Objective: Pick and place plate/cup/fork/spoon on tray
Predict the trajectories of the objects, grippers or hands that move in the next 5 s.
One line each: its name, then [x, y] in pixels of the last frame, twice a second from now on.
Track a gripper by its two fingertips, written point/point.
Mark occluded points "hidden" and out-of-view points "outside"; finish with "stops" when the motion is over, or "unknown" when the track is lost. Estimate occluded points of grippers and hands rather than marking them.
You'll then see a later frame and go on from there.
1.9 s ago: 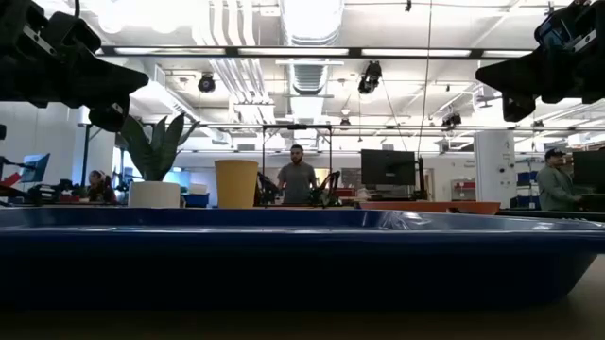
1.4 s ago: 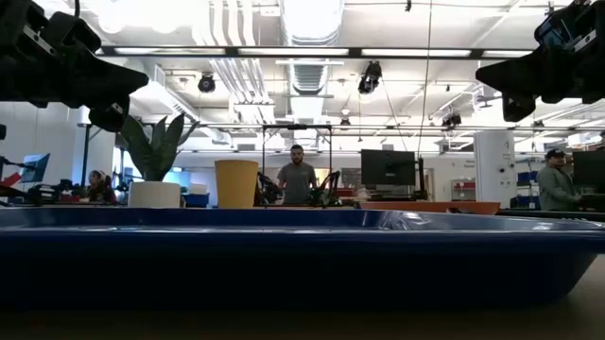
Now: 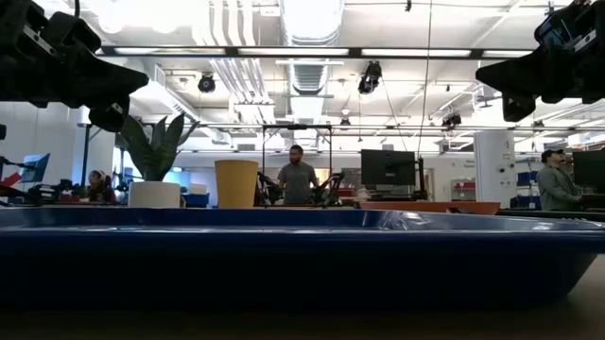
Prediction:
robot's left gripper: [144, 85]/[144, 85] [144, 85]/[144, 85] [145, 36]/[145, 36] [142, 3]/[142, 3] [161, 19]/[159, 9] [163, 7]/outside [163, 6]/outside [175, 25]/[174, 16] [211, 46]/[214, 37] [244, 21]/[251, 11] [239, 15]/[247, 4]
robot's right gripper: [478, 84]/[478, 85] [478, 82]/[478, 82] [491, 0]/[490, 1] outside/[494, 0] outside/[477, 0] outside [455, 34]/[460, 39] [460, 68]/[467, 71] [435, 63]/[441, 67] [430, 59]/[435, 63] [420, 50]/[424, 54]

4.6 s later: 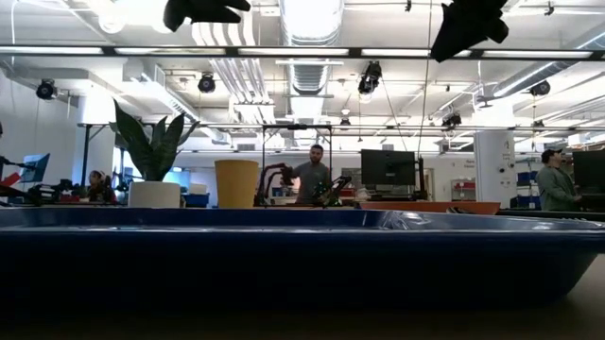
yellow paper cup: [236, 187] [236, 187] [236, 187] [236, 187] [236, 187] [227, 169] [218, 151] [196, 121] [126, 75] [81, 155] [78, 175]
robot's left gripper: [243, 19]/[251, 9] [239, 16]/[247, 5] [241, 52]/[250, 46] [232, 104]/[237, 104] [235, 145]/[239, 146] [234, 165]/[237, 168] [232, 177]/[233, 178] [209, 92]/[209, 92] [124, 48]/[124, 48] [91, 131]/[91, 131] [84, 149]/[84, 149]
robot's right gripper: [428, 57]/[433, 61] [420, 50]/[424, 53] [415, 42]/[419, 47] [411, 13]/[414, 20] [410, 9]/[413, 16] [410, 9]/[413, 16] [410, 9]/[413, 16] [410, 9]/[413, 16] [405, 5]/[408, 12] [395, 14]/[398, 21] [389, 19]/[393, 26]

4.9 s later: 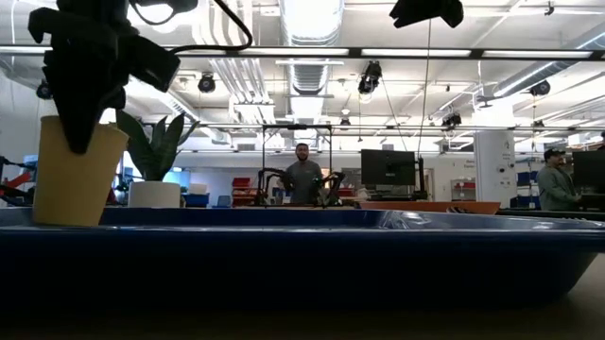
yellow paper cup: [78, 175] [82, 177] [101, 177] [112, 177] stops
orange plate: [430, 209] [430, 209] [430, 209] [430, 209] [430, 209] [430, 209] [430, 209] [425, 203] [405, 188] [373, 161] [340, 131]
robot's left gripper: [82, 150]/[82, 150] [88, 147]/[88, 146] [147, 117]/[151, 105] [231, 52]/[238, 46] [216, 25]/[226, 21] [213, 27]/[223, 23] [213, 28]/[223, 24] [214, 28]/[224, 24] [215, 28]/[224, 24] [205, 23]/[214, 20] [184, 26]/[192, 23]
robot's right gripper: [389, 19]/[393, 26] [391, 15]/[395, 22] [393, 12]/[396, 20] [435, 82]/[440, 86] [411, 160]/[415, 163] [396, 200]/[399, 201] [388, 206]/[391, 206] [393, 227]/[395, 225] [382, 192]/[382, 192] [374, 34]/[374, 34] outside

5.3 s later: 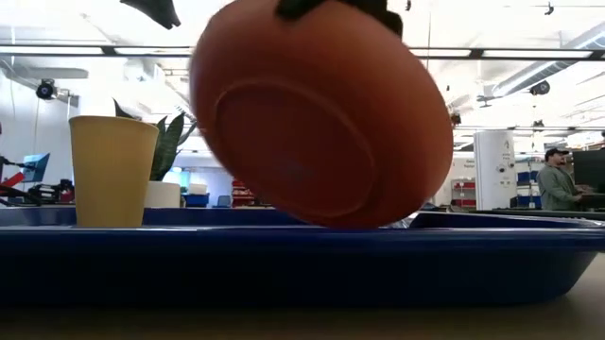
yellow paper cup: [112, 177] [112, 177] [112, 177] [112, 177] [112, 177] [112, 177] [132, 176] [157, 176] [185, 178] [201, 179] [201, 179]
orange plate: [320, 113] [262, 148] [196, 184] [147, 197] [147, 204] [147, 204] [181, 204] [224, 204] [259, 204] [281, 204] [281, 204]
blue tray: [288, 257] [288, 257] [288, 257] [288, 257] [288, 257] [288, 257] [280, 249] [269, 240] [259, 233] [253, 230] [253, 230]
robot's left gripper: [173, 28]/[179, 25] [169, 27]/[175, 23] [173, 32]/[178, 27] [175, 35]/[180, 30] [175, 35]/[180, 30] [175, 35]/[180, 30] [174, 36]/[180, 30] [175, 38]/[182, 32] [171, 61]/[179, 56] [162, 73]/[170, 69] [125, 125]/[126, 125]
robot's right gripper: outside [191, 22]/[192, 23] [18, 118]/[20, 119] outside/[38, 108] [214, 4]/[228, 31] [263, 150]/[263, 150] [307, 219]/[307, 219] [329, 227]/[329, 227] [339, 208]/[339, 208] [334, 191]/[334, 191] [335, 50]/[335, 50]

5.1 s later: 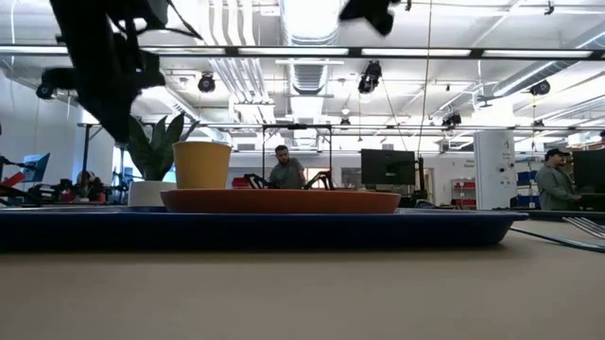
yellow paper cup: [201, 179] [201, 179] [201, 179] [181, 179] stops
orange plate: [281, 204] [281, 204] [281, 204] [251, 204] stops
blue tray: [253, 230] [253, 230] [253, 230] [225, 229] stops
robot's left gripper: [125, 139]/[125, 139] [125, 183]/[125, 183] [116, 206]/[116, 206] [99, 211]/[99, 211] [117, 181]/[117, 181] [121, 139]/[121, 139] [167, 76]/[167, 76] [171, 35]/[171, 35] [158, 32]/[158, 32] [161, 30]/[161, 30] [161, 38]/[161, 38]
robot's right gripper: [341, 18]/[341, 18] outside outside outside [345, 33]/[345, 33] [323, 108]/[323, 108] [313, 89]/[313, 89] [320, 86]/[320, 86] [332, 99]/[332, 99] outside outside

